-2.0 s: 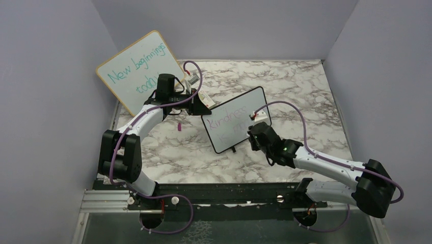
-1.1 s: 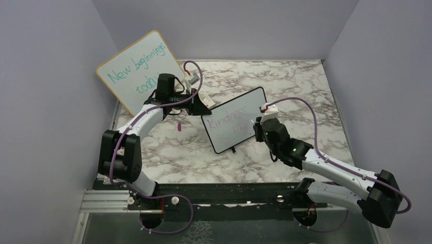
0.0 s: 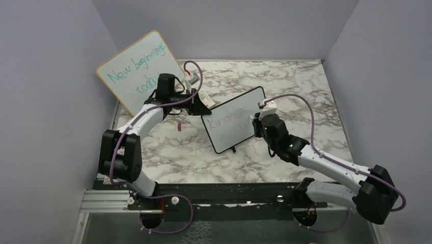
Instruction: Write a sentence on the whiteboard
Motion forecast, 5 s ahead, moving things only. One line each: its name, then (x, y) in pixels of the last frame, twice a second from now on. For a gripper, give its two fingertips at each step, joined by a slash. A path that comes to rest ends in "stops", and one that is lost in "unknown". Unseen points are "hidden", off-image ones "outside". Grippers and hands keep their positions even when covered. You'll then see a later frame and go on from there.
robot's right gripper: (254, 121)/(256, 121) (256, 121)/(258, 121) (256, 124)/(258, 124) (255, 125)/(257, 125) (257, 130)/(259, 130) (260, 126)/(262, 126) (261, 122)/(263, 121) (259, 121)/(261, 121) (258, 122)/(259, 121) (256, 124)/(258, 124) (260, 129)/(262, 128)

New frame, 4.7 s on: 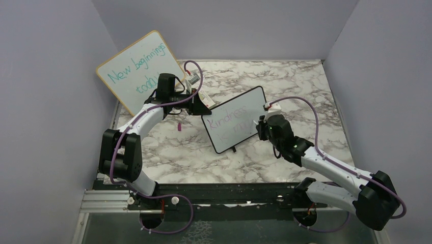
white marker pen: (261, 127) (263, 127) (265, 127) (267, 127) (269, 127) (269, 126) (275, 126) (282, 126) (288, 126) stops
robot's left gripper: (211, 112)/(211, 112) (211, 112)/(211, 112) (211, 112)/(211, 112) (211, 112)/(211, 112) (211, 112)/(211, 112) (212, 112)/(212, 112) (211, 111)/(212, 111) (194, 97)/(201, 98) (173, 114)/(185, 111) (171, 128)/(181, 125) (176, 128)/(181, 128)
robot's right gripper: (257, 126)/(259, 126) (261, 129)/(263, 128) (262, 125)/(264, 125) (264, 124)/(266, 124) (265, 125)/(267, 125) (264, 124)/(266, 124) (272, 125)/(274, 125) (279, 122)/(281, 122) (285, 123)/(287, 123) stops

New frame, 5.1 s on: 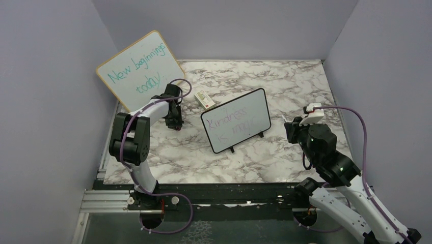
white marker pen: (290, 126) (287, 126) (279, 122) (266, 122) (251, 126) (240, 128) (236, 129) stops
robot's left gripper: (177, 128)/(180, 128) (176, 129)/(177, 129) (179, 113)/(180, 114) (193, 114)/(193, 115) (206, 123)/(206, 124) (213, 128)/(213, 129) (216, 129)/(216, 130) (218, 128)/(218, 129) (219, 129)/(219, 130) (219, 129)/(219, 130) (224, 130)/(223, 131)
robot's right gripper: (286, 122)/(289, 122) (286, 123)/(288, 122) (277, 121)/(279, 121) (264, 121)/(266, 120) (251, 126)/(252, 125) (242, 129)/(243, 127) (239, 130)/(239, 128) stops

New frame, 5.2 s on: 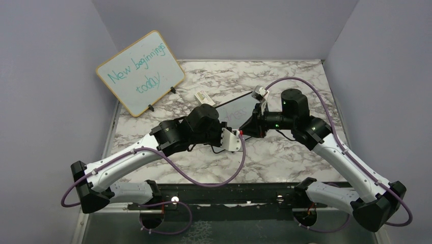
white marker pen: (236, 130) (234, 132) (238, 130) (242, 124) (243, 120) (245, 115) (246, 114) (244, 110) (245, 109) (249, 107) (275, 110)
magenta marker cap: hidden hidden hidden hidden (234, 113) (236, 109) (237, 107) (236, 102) (236, 101) (241, 102) (270, 103)
robot's left gripper: (225, 131)/(225, 132) (227, 133)/(227, 134) (243, 125)/(243, 129) (217, 103)/(236, 116) (225, 105)/(237, 102) (233, 102)/(239, 99) (237, 100)/(237, 100) (237, 97)/(237, 97) (237, 95)/(237, 95) (232, 105)/(232, 104) (207, 110)/(217, 108)
robot's right gripper: (238, 131)/(239, 129) (237, 132)/(238, 131) (238, 126)/(239, 125) (243, 124)/(244, 123) (245, 121)/(246, 120) (246, 117)/(247, 116) (246, 115)/(247, 114) (245, 111)/(245, 110) (245, 108)/(245, 108) (245, 114)/(246, 113) (276, 104)/(278, 104)

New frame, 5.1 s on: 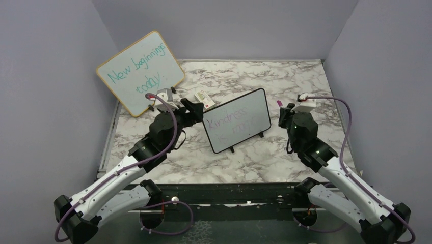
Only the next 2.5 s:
white marker pen: (283, 111) (293, 132) (298, 144) stops
magenta marker cap: (279, 104) hidden hidden hidden (301, 134) (301, 134)
robot's left gripper: (186, 106)/(202, 103) (160, 116)/(182, 113) (150, 124)/(172, 121) (140, 128)/(161, 126) (139, 130)/(160, 129) (138, 130)/(159, 129)
robot's right gripper: (283, 108)/(285, 108) (295, 129)/(297, 129) (293, 129)/(299, 132) (300, 117)/(316, 126) (318, 122)/(339, 129) (313, 124)/(335, 130)

